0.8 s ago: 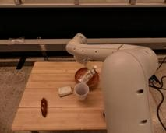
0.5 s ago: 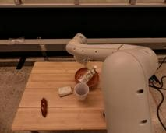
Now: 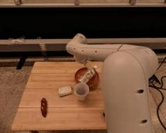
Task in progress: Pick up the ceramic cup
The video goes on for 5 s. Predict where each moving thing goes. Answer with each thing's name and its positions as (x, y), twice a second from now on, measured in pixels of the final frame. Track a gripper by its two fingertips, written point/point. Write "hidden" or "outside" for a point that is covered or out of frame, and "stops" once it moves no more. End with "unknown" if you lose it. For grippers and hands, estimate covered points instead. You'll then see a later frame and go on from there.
translucent white cup: (82, 91) (82, 91) (82, 91) (82, 91) (82, 91) (82, 91) (82, 91) (82, 92) (83, 90) (85, 87) (85, 84)
robot's right gripper: (90, 71)/(76, 63) (90, 71)/(76, 63) (90, 71)/(77, 63) (90, 71)/(77, 63) (87, 72)/(74, 65) (83, 83)/(68, 74) (82, 89)/(67, 80) (82, 92)/(68, 84) (79, 90)/(74, 87) (79, 86)/(78, 86) (79, 83)/(77, 83)

